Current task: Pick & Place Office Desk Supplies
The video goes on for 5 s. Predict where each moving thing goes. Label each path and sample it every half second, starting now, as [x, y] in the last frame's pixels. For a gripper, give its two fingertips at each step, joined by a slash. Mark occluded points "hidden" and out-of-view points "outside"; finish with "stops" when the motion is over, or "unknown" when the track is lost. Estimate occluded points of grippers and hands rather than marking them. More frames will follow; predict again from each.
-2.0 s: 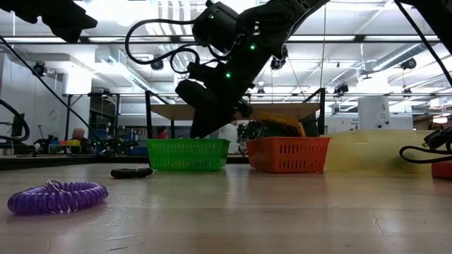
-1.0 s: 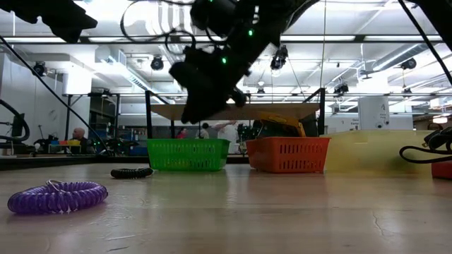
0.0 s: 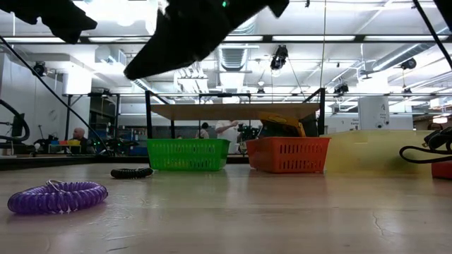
robot's right gripper: [127, 74]/[130, 75] [114, 119]/[118, 118] [118, 161]/[123, 158] [126, 170]/[131, 167] [133, 174]/[137, 171] [134, 174]/[137, 172] [136, 175]/[138, 174] [134, 173]/[134, 172] [125, 151]/[126, 150] [119, 152]/[124, 150] [131, 167]/[134, 164]

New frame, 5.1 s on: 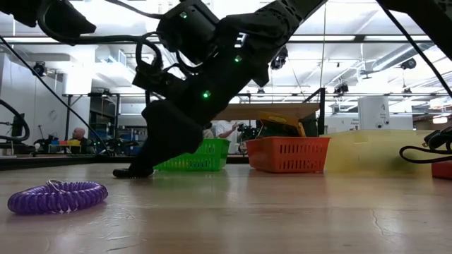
black coil keychain: [133, 173] [134, 173] [134, 174] [135, 174] [132, 170] [128, 166] [131, 147] [141, 106] [169, 81] [191, 95] [201, 128]
robot's right gripper: [132, 169]/[136, 166] [138, 179]/[141, 176] [139, 180]/[142, 177] [143, 181]/[143, 180] [142, 180]/[143, 180] [141, 176]/[141, 175] [131, 139]/[132, 139] [137, 82]/[138, 82] [164, 65]/[165, 65] [196, 76]/[197, 76] [199, 118]/[200, 118]

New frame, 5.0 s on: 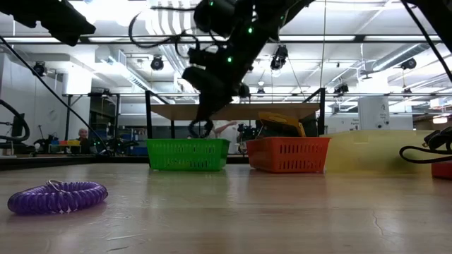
black coil keychain: [201, 128] [199, 136] [198, 139] [198, 146] hidden hidden hidden hidden hidden hidden hidden
robot's right gripper: [199, 118]/[200, 118] [197, 130]/[198, 130] [196, 131]/[197, 131] [195, 134]/[196, 134] [193, 134]/[198, 133] [193, 133]/[197, 133] [185, 119]/[189, 118] [159, 76]/[163, 77] [136, 34]/[139, 37] [77, 52]/[92, 63] [69, 124]/[93, 132]

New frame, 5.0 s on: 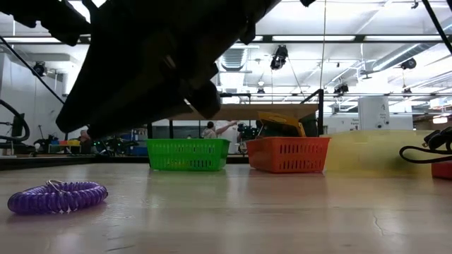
purple coil keychain: [58, 198] [58, 198] [55, 198] [45, 198] [50, 192] [52, 190] [62, 155] [99, 103] [138, 90] [168, 105] [186, 118]
robot's right gripper: [69, 124]/[93, 132] [79, 157]/[102, 161] [72, 195]/[97, 194] [68, 207]/[93, 204] [78, 208]/[88, 207] [79, 208]/[86, 207] [75, 134]/[82, 136] [106, 70]/[111, 72] [147, 81]/[150, 82] [173, 101]/[175, 101] [187, 112]/[189, 112]

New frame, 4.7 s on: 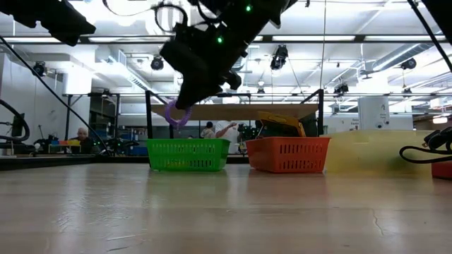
purple coil keychain: [178, 113] [191, 121] [204, 139] hidden hidden hidden hidden hidden hidden hidden hidden
robot's right gripper: [180, 106]/[182, 106] [191, 115]/[193, 115] [202, 132]/[204, 132] [211, 144]/[213, 144] [203, 141]/[206, 141] [201, 140]/[210, 140] [201, 140]/[210, 140] [192, 129]/[202, 130] [178, 116]/[183, 113] [179, 123]/[184, 120] [180, 127]/[183, 124]

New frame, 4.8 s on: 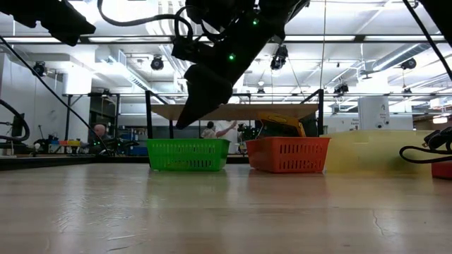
green plastic basket: [188, 155] [188, 155] [188, 155] [187, 155] [185, 155] [180, 146] [173, 129] [177, 114] [200, 79] [206, 79] [211, 81]
robot's right gripper: [179, 126]/[182, 123] [186, 135]/[189, 132] [194, 149]/[197, 146] [196, 148]/[197, 147] [196, 148]/[196, 147] [194, 147]/[194, 146] [179, 118]/[179, 118] [177, 98]/[178, 98] [196, 62]/[196, 62] [203, 47]/[204, 47] [204, 63]/[205, 64]

